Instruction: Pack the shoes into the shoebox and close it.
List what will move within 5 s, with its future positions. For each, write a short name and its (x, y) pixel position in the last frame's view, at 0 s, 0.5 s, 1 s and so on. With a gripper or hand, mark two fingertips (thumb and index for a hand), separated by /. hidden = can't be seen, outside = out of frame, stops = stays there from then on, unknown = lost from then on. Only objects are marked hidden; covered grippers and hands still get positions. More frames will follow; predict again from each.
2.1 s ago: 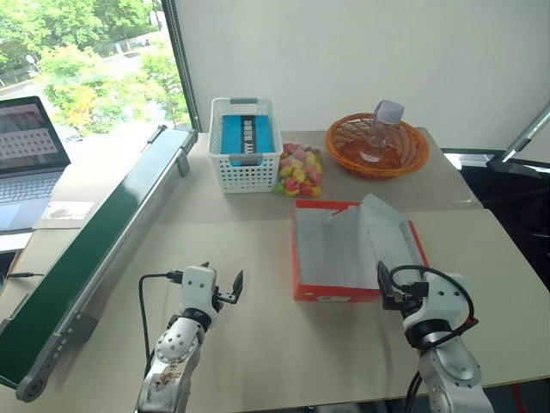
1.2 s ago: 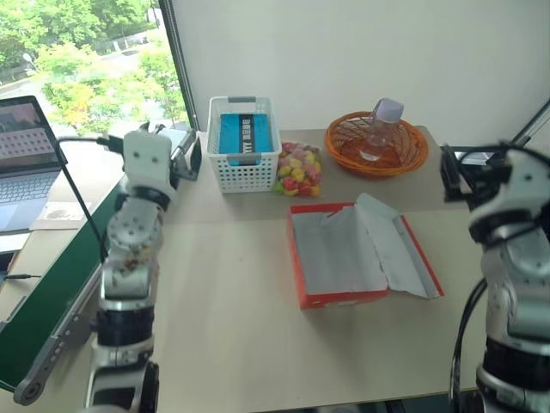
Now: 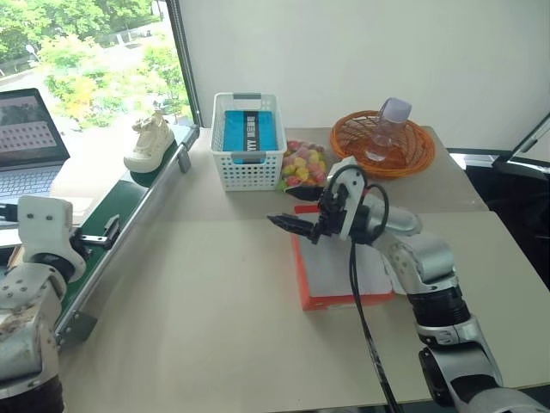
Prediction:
cream perforated shoe: (150, 145) (129, 173) (108, 201) (91, 225) (166, 195) (240, 166) (302, 144) (312, 154) (308, 166) (303, 167) (324, 189)
left gripper: (67, 215)/(118, 215) (68, 208)/(108, 210) (83, 205)/(111, 208) (94, 200)/(112, 205) (169, 171)/(186, 174) (245, 141)/(260, 144) (308, 119)/(322, 121) (319, 129)/(333, 131) (316, 140)/(329, 144) (311, 141)/(326, 145) (280, 161)/(296, 169)
right gripper: (267, 217)/(284, 190) (274, 222)/(292, 196) (287, 225)/(307, 200) (299, 227)/(320, 203) (313, 191)/(329, 174) (327, 155)/(339, 144) (339, 124)/(348, 119) (342, 121)/(353, 117) (339, 130)/(347, 126) (334, 132)/(342, 129) (341, 150)/(347, 146)

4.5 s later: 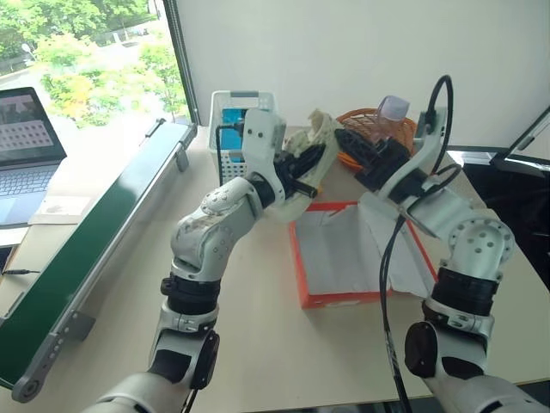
cream perforated shoe: (303, 167) (324, 189) (342, 215) (351, 248) (362, 255) (355, 255) (348, 255) stops
cream perforated shoe: hidden hidden hidden hidden hidden hidden (152, 137) (136, 159) (121, 181) (117, 196) (158, 182)
left gripper: (311, 141)/(326, 145) (280, 161)/(296, 169) (256, 177)/(273, 190) (259, 179)/(276, 192) (250, 181)/(270, 193) (217, 180)/(245, 192) (185, 178)/(221, 191) (143, 190)/(176, 200) (111, 204)/(137, 214) (93, 213)/(114, 223) (133, 200)/(154, 209)
right gripper: (334, 132)/(342, 129) (341, 150)/(347, 146) (346, 174)/(350, 169) (345, 213)/(351, 208) (350, 216)/(356, 209) (318, 210)/(329, 193) (287, 204)/(302, 178) (281, 218)/(297, 194) (275, 221)/(292, 198) (271, 222)/(287, 200) (270, 212)/(288, 192)

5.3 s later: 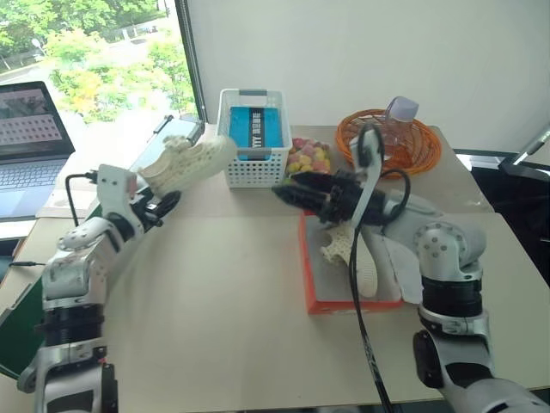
cream perforated shoe: (348, 255) (348, 255) (348, 255) (348, 255) (348, 255) (355, 256) (366, 256) (406, 275) (397, 278) (392, 275) (388, 272)
cream perforated shoe: (187, 164) (234, 152) (282, 140) (323, 154) (342, 209) (340, 233) (337, 247) (381, 285) (380, 288) (374, 285) (369, 282)
red shoebox with hinged lid: (367, 257) (367, 257) (367, 257) (367, 257) (367, 257) (372, 256) (378, 254) (400, 273) (398, 275) stops
left gripper: (159, 184)/(180, 192) (201, 178)/(225, 185) (243, 171)/(271, 178) (256, 194)/(286, 210) (256, 235)/(280, 261) (254, 237)/(278, 265) (253, 232)/(279, 258) (263, 230)/(290, 256) (264, 230)/(290, 256) (274, 227)/(296, 257) (283, 223)/(303, 257)
right gripper: (272, 189)/(290, 176) (289, 162)/(307, 152) (306, 135)/(324, 128) (332, 143)/(346, 138) (344, 195)/(351, 189) (341, 220)/(346, 213) (338, 235)/(342, 228) (370, 267)/(376, 256) (359, 273)/(370, 259) (356, 256)/(370, 239) (352, 240)/(371, 218)

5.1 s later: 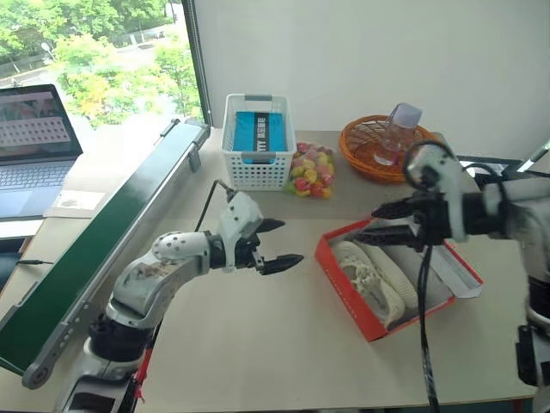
cream perforated shoe: (387, 272) (393, 273) (383, 268) (383, 268) (383, 260) hidden hidden hidden hidden hidden hidden
red shoebox with hinged lid: (394, 273) (400, 274) (390, 268) (390, 268) (400, 251) (380, 266) (380, 266) (376, 267) (379, 267) stops
left gripper: (285, 223)/(304, 257) (315, 213)/(324, 252) (318, 192)/(332, 232) (313, 182)/(333, 222) (307, 182)/(326, 221) (313, 185)/(331, 226) (308, 186)/(326, 227) (292, 199)/(312, 236) (280, 205)/(301, 241) (257, 198)/(284, 226) (217, 196)/(253, 213)
right gripper: (352, 237)/(371, 214) (471, 320)/(488, 317) (462, 325)/(472, 324) (446, 298)/(452, 293) (446, 257)/(455, 253) (431, 217)/(437, 215) (370, 249)/(375, 242) (357, 260)/(361, 252) (360, 255)/(371, 242) (408, 229)/(439, 214) (474, 256)/(519, 261)
human hand: outside outside outside outside outside (73, 152)/(95, 147) (72, 152)/(91, 146) (51, 154)/(67, 147) (35, 155)/(54, 150) (37, 170)/(53, 166) (42, 182)/(53, 176)

